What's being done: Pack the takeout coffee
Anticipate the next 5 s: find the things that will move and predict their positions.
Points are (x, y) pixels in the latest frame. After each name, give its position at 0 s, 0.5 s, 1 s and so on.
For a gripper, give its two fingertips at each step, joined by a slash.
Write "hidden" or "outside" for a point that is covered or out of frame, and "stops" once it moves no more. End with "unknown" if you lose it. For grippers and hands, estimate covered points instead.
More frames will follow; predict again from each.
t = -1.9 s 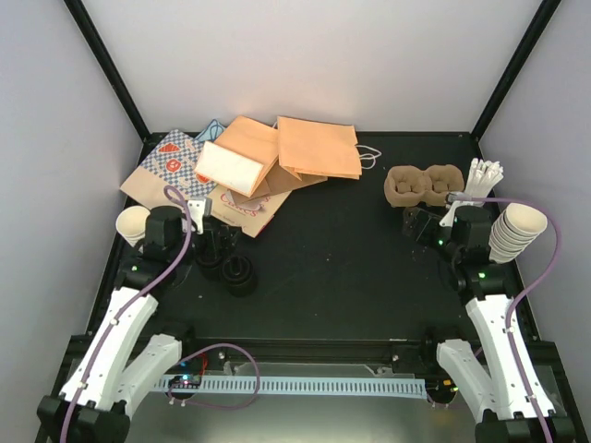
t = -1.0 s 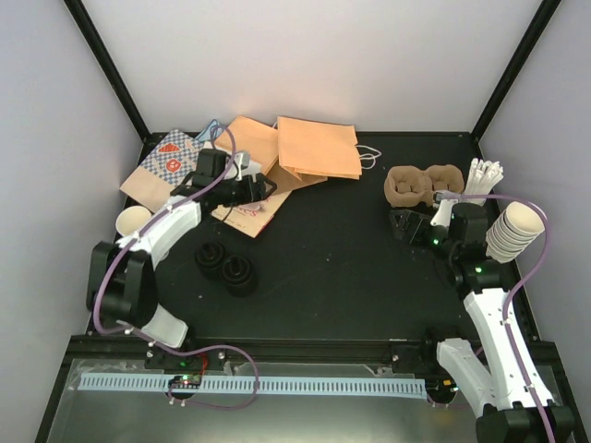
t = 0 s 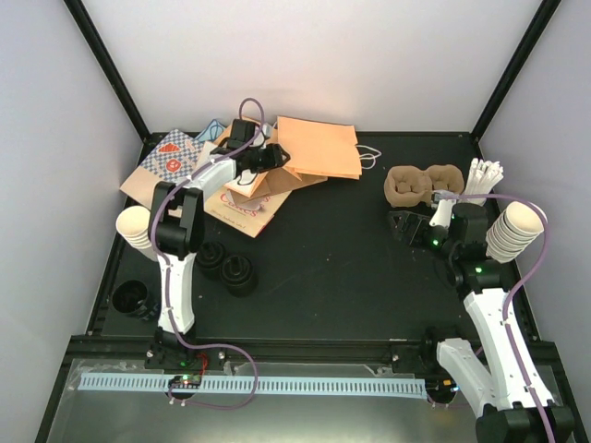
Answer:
orange paper bag with white handles: (319, 148) (313, 144) (302, 139) (315, 179) (319, 195) (319, 195) (318, 190) (319, 193) (319, 190) (323, 200) (408, 208)
robot's left gripper: (279, 162)/(289, 158) (281, 161)/(281, 161) (258, 161)/(258, 161) (256, 204)/(256, 204) (259, 222)/(259, 222) (259, 221)/(259, 221) (256, 219)/(256, 219) (258, 221)/(258, 221) (257, 219)/(257, 219) (257, 221)/(262, 221) (250, 233)/(271, 234)
robot's right gripper: (389, 215)/(418, 221) (389, 215)/(418, 221) (382, 216)/(409, 222) (373, 215)/(394, 219) (373, 215)/(385, 216) (372, 219)/(380, 220) (375, 222)/(388, 223) (373, 222)/(381, 222) (370, 223)/(376, 224) (374, 217)/(374, 217) (393, 196)/(393, 196)

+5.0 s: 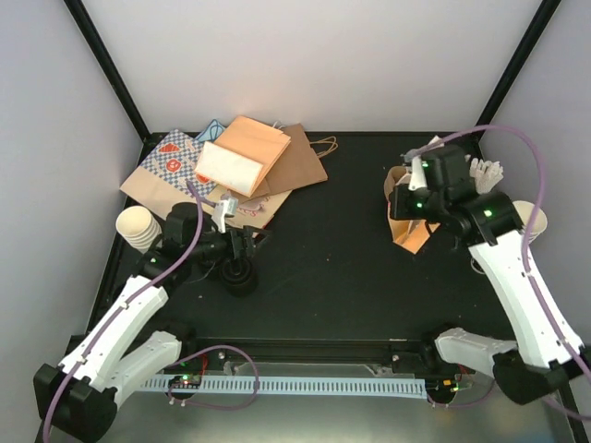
orange paper bag with white handles: (414, 209) (381, 215) (350, 222) (328, 228) (316, 235) (313, 240) (312, 239) (313, 239) (314, 239) (314, 242) (313, 246)
robot's left gripper: (251, 234)/(272, 235) (250, 245)/(270, 242) (264, 250)/(280, 248) (270, 248)/(284, 245) (276, 244)/(286, 237) (278, 243)/(286, 235) (277, 243)/(286, 235) (275, 242)/(285, 235) (273, 244)/(283, 238) (268, 241)/(278, 236) (267, 247)/(279, 241)
robot's right gripper: (390, 198)/(391, 198) (354, 227)/(355, 227) (317, 246)/(318, 245) (302, 252)/(304, 251) (296, 258)/(298, 256) (285, 269)/(292, 263) (287, 261)/(297, 252) (347, 232)/(359, 229) (350, 236)/(362, 234) (352, 233)/(363, 231) (343, 242)/(356, 238)

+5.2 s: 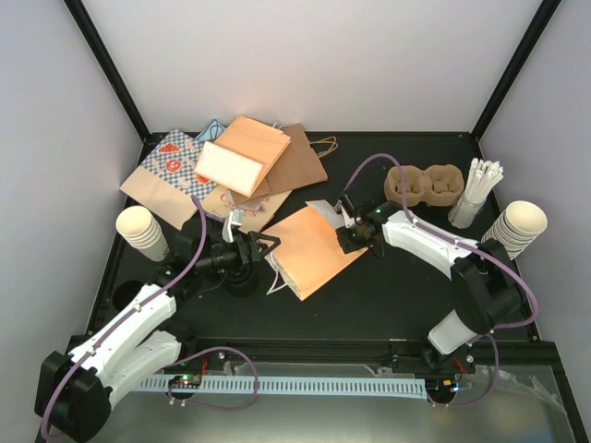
orange paper bag with white handles: (313, 247) (311, 243) (306, 235) (320, 205) (326, 199) (326, 200) (323, 208) (317, 220) (305, 231) (289, 239) (273, 248)
robot's left gripper: (267, 247)/(279, 241) (267, 247)/(279, 241) (261, 253)/(276, 247) (253, 237)/(272, 237) (236, 221)/(255, 222) (242, 229)/(258, 228) (250, 228)/(251, 228) (251, 224)/(251, 224) (236, 212)/(236, 212) (234, 209)/(234, 209) (261, 205)/(261, 205)
robot's right gripper: (341, 243)/(354, 239) (350, 240)/(351, 240) (352, 235)/(353, 235) (375, 221)/(375, 221) (384, 217)/(384, 217) (383, 218)/(384, 218) (382, 221)/(382, 221) (366, 241)/(366, 241) (366, 246)/(367, 246) (361, 251)/(365, 252) (359, 255)/(367, 256)

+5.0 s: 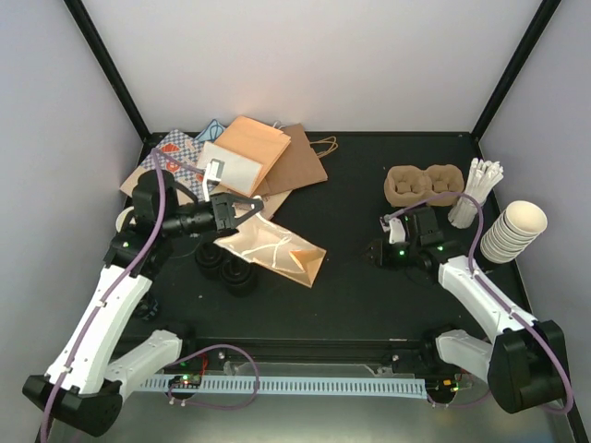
orange paper bag with white handles: (272, 248) (280, 245) (288, 245) (300, 256) (308, 253) stops
robot's left gripper: (261, 205)/(261, 205) (270, 194)/(270, 194) (286, 199)/(286, 199) (305, 203)/(305, 203) (313, 206)/(319, 203) (276, 205)/(295, 208) (274, 230)/(296, 237) (284, 217)/(303, 234) (284, 212)/(302, 236) (298, 214)/(313, 236) (302, 215)/(316, 238)
robot's right gripper: (359, 255)/(367, 256) (359, 242)/(368, 243) (334, 259)/(342, 258) (322, 279)/(328, 277) (333, 275)/(340, 274) (345, 249)/(355, 247) (351, 224)/(364, 220) (335, 216)/(356, 211) (331, 204)/(352, 207) (323, 197)/(340, 201) (329, 199)/(329, 199)

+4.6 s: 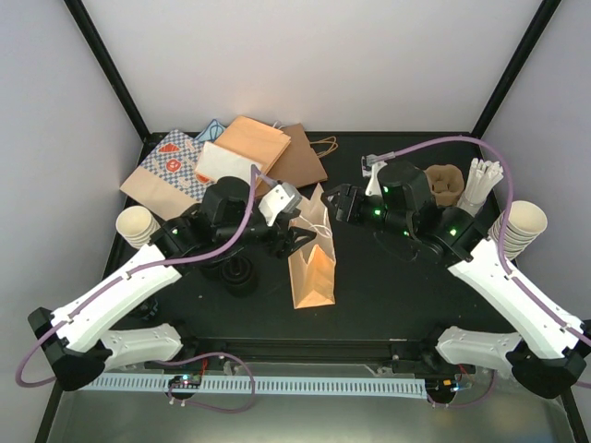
orange paper bag with white handles: (311, 251) (312, 251) (313, 251) (314, 251) (322, 250) (328, 250) (328, 250) (328, 250) (328, 250) (326, 247) (323, 242)
robot's left gripper: (300, 214)/(315, 236) (302, 217)/(316, 239) (313, 221)/(323, 238) (307, 218)/(315, 230) (288, 192)/(299, 200) (267, 178)/(278, 182) (279, 186)/(300, 199) (312, 202)/(328, 226) (304, 195)/(323, 214) (304, 179)/(323, 189) (273, 174)/(292, 177)
robot's right gripper: (322, 196)/(339, 200) (329, 199)/(329, 199) (330, 199)/(330, 199) (330, 199)/(331, 199) (336, 201)/(336, 201) (346, 209)/(346, 209) (350, 212)/(351, 212) (350, 212)/(351, 212) (350, 212)/(351, 212) (350, 214)/(350, 214) (360, 223)/(361, 223)

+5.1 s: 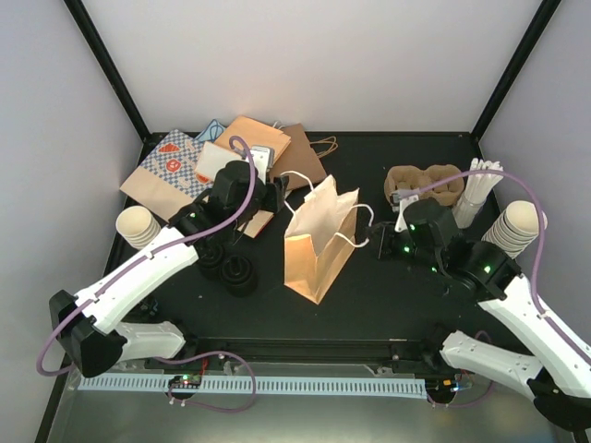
robot's left gripper: (267, 175)/(286, 178) (253, 177)/(272, 178) (243, 175)/(261, 176) (236, 166)/(254, 168) (279, 171)/(281, 172) (304, 181)/(304, 181) (312, 188)/(313, 188) (312, 188)/(312, 188) (310, 188)/(310, 188) (305, 170)/(305, 170) (316, 181)/(316, 181)
robot's right gripper: (367, 231)/(368, 231) (385, 249)/(386, 249) (403, 245)/(405, 245) (413, 242)/(415, 243) (391, 248)/(393, 248) (390, 251)/(397, 251) (389, 233)/(405, 230) (353, 214)/(354, 214) (338, 230)/(338, 230) (349, 252)/(349, 251) (336, 259)/(337, 258)

